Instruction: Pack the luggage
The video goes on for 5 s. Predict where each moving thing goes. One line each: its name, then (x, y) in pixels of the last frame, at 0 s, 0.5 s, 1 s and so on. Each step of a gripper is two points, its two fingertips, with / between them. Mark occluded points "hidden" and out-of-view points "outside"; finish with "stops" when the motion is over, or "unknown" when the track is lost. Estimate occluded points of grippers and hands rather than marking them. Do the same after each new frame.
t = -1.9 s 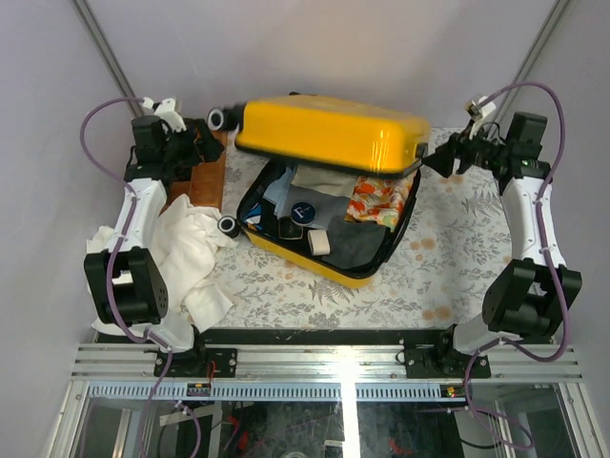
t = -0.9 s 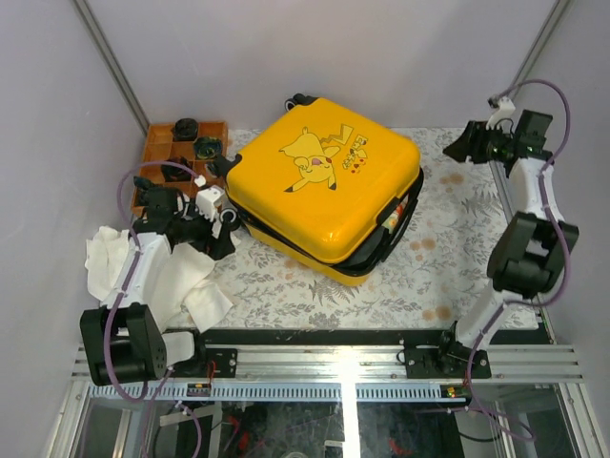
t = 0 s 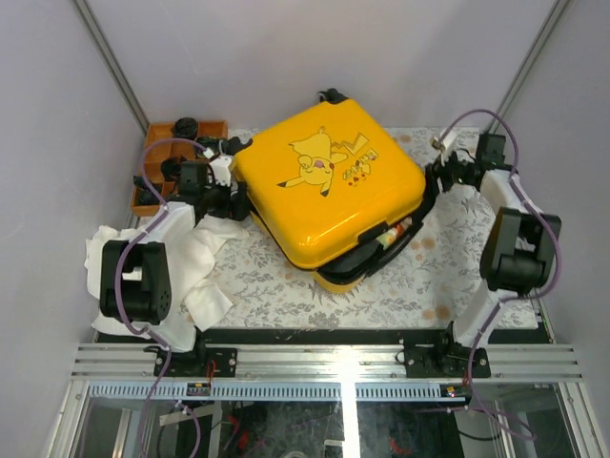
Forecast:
yellow Pikachu suitcase: (333, 190) (356, 193) (364, 194) (363, 194) (363, 194) (369, 193) (351, 195) (345, 196) (345, 196) (345, 196) (342, 191)
robot's left gripper: (227, 206)/(252, 212) (274, 141)/(297, 154) (236, 166)/(262, 175) (253, 245)/(273, 257) (261, 246)/(280, 253) (258, 191)/(277, 193) (237, 157)/(258, 158) (231, 174)/(253, 174) (243, 176)/(262, 172) (265, 178)/(273, 163) (262, 169)/(268, 158)
robot's right gripper: (413, 188)/(422, 175) (416, 262)/(424, 239) (413, 277)/(417, 245) (421, 146)/(442, 129) (428, 129)/(448, 124) (439, 170)/(455, 162) (424, 206)/(440, 202) (436, 244)/(452, 222) (429, 266)/(437, 237) (421, 262)/(425, 244) (423, 246)/(429, 227)

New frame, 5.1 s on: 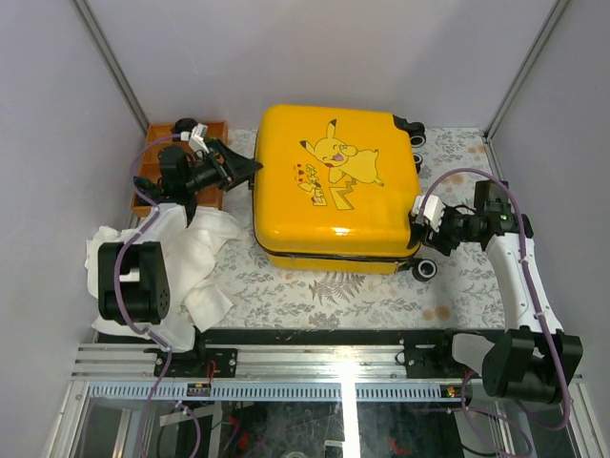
yellow Pikachu suitcase: (340, 190) (339, 195) (339, 197) (339, 197) (338, 188) (335, 167) stops
robot's left gripper: (253, 172)/(262, 163) (243, 185)/(260, 178) (240, 197)/(257, 189) (240, 200)/(257, 190) (238, 198)/(256, 187) (239, 195)/(257, 185) (223, 172)/(247, 175) (214, 135)/(242, 145) (225, 142)/(252, 156) (237, 146)/(262, 163) (237, 157)/(262, 173)
robot's right gripper: (422, 241)/(427, 222) (430, 242)/(443, 214) (432, 271)/(439, 260) (419, 284)/(425, 273) (402, 259)/(406, 250) (425, 216)/(437, 203) (419, 239)/(437, 225) (406, 221)/(421, 213) (402, 214)/(411, 210) (402, 217)/(402, 217) (407, 217)/(407, 217)

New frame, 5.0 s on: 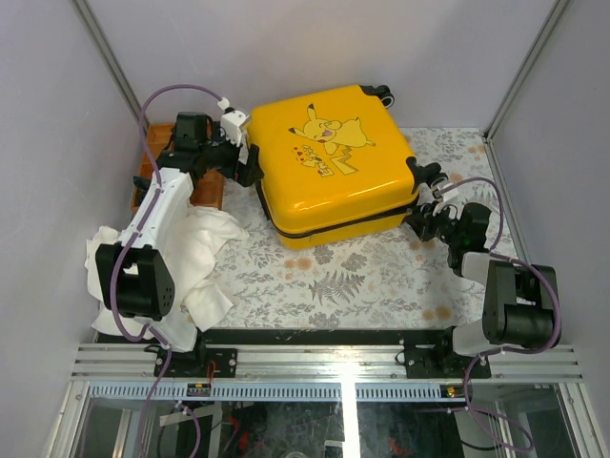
yellow Pikachu suitcase: (335, 166) (335, 166) (335, 166) (335, 166) (335, 166) (337, 163) (337, 160) (337, 159) (324, 161) (299, 164) (294, 165)
robot's left gripper: (238, 158)/(262, 173) (238, 159)/(262, 175) (257, 150)/(278, 172) (320, 178)/(325, 215) (319, 178)/(322, 212) (312, 176)/(314, 208) (305, 171)/(306, 203) (297, 162)/(302, 196) (361, 160)/(363, 195) (369, 182)/(366, 217) (362, 190)/(355, 218)
robot's right gripper: (407, 217)/(407, 216) (406, 214)/(408, 213) (406, 213)/(406, 213) (408, 213)/(408, 213) (420, 204)/(420, 204) (418, 188)/(418, 188) (407, 171)/(407, 171) (398, 163)/(398, 163) (392, 172)/(392, 172) (358, 199)/(358, 199) (356, 201)/(356, 201)

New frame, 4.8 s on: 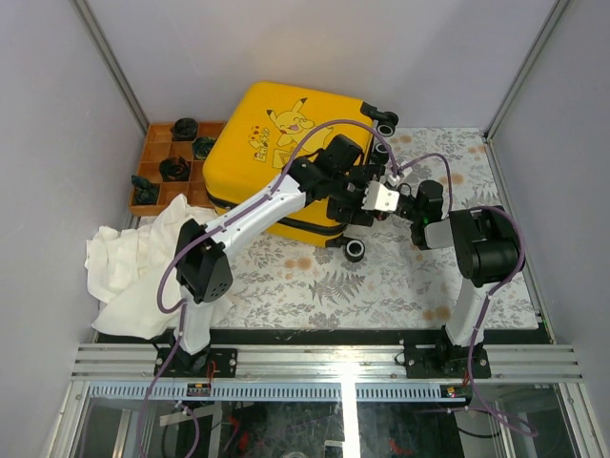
yellow Pikachu suitcase: (294, 165) (294, 164) (303, 165) (319, 165) (332, 166) (333, 166) (333, 166) (340, 160) stops
robot's left gripper: (367, 185)/(360, 217) (358, 203)/(353, 218) (353, 216)/(345, 231) (334, 228)/(323, 241) (312, 225)/(300, 237) (304, 215)/(287, 249) (236, 160)/(263, 167) (259, 141)/(280, 138) (258, 161)/(284, 166) (278, 210)/(308, 212) (289, 214)/(309, 214)
robot's right gripper: (356, 201)/(356, 201) (359, 199)/(359, 199) (380, 182)/(380, 182) (414, 180)/(414, 180) (430, 188)/(430, 188) (426, 183)/(426, 183) (423, 184)/(423, 184) (424, 187)/(424, 187) stops

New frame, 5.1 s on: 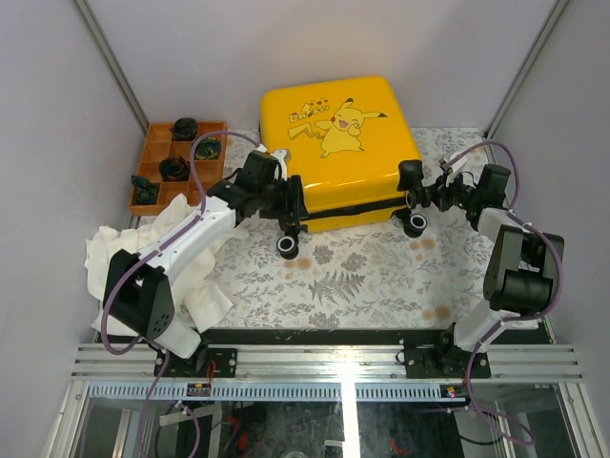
yellow Pikachu suitcase: (340, 156) (337, 158) (338, 155) (333, 156) (331, 159) (331, 159) (331, 159) (333, 163) (341, 174) stops
robot's left gripper: (287, 215)/(306, 215) (266, 212)/(285, 219) (254, 200)/(268, 216) (240, 190)/(252, 204) (270, 151)/(295, 176) (348, 218)/(373, 236) (366, 216)/(389, 229) (366, 221)/(381, 233) (330, 239)/(335, 259) (295, 224)/(294, 245) (290, 220)/(286, 240)
robot's right gripper: (422, 190)/(422, 190) (422, 197)/(422, 197) (419, 171)/(419, 171) (413, 176)/(413, 176) (404, 185)/(404, 185) (404, 185)/(404, 185) (404, 184)/(404, 184) (403, 183)/(403, 183) (438, 186)/(438, 186) (449, 196)/(449, 196) (437, 177)/(437, 177)

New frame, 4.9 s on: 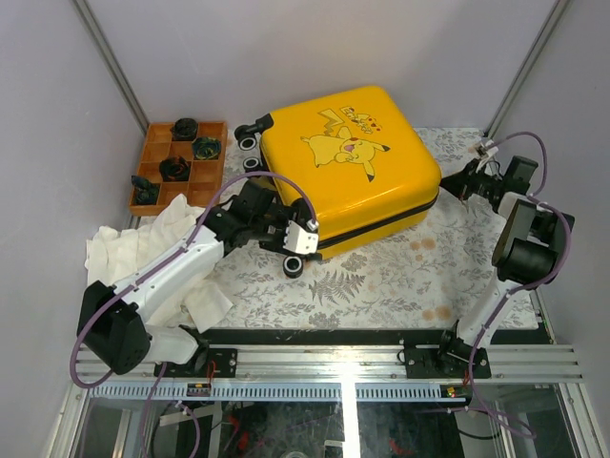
yellow Pikachu suitcase: (344, 173) (344, 175) (344, 175) (345, 176) (335, 187) (333, 187) (332, 187) (332, 187) (332, 186) (330, 187) (326, 189)
robot's left gripper: (290, 220)/(286, 240) (277, 212)/(275, 245) (245, 164)/(272, 177) (269, 149)/(289, 154) (299, 136)/(317, 153) (209, 168)/(242, 159) (210, 216)/(235, 192) (231, 216)/(244, 185) (246, 202)/(253, 179) (242, 200)/(249, 184) (232, 199)/(241, 184)
robot's right gripper: (440, 181)/(440, 181) (423, 169)/(423, 169) (421, 172)/(421, 172) (422, 186)/(422, 186) (416, 221)/(416, 221) (411, 225)/(411, 225) (411, 225)/(411, 225) (411, 225)/(411, 225) (412, 225)/(412, 225) (411, 225)/(411, 225) (419, 209)/(419, 209)

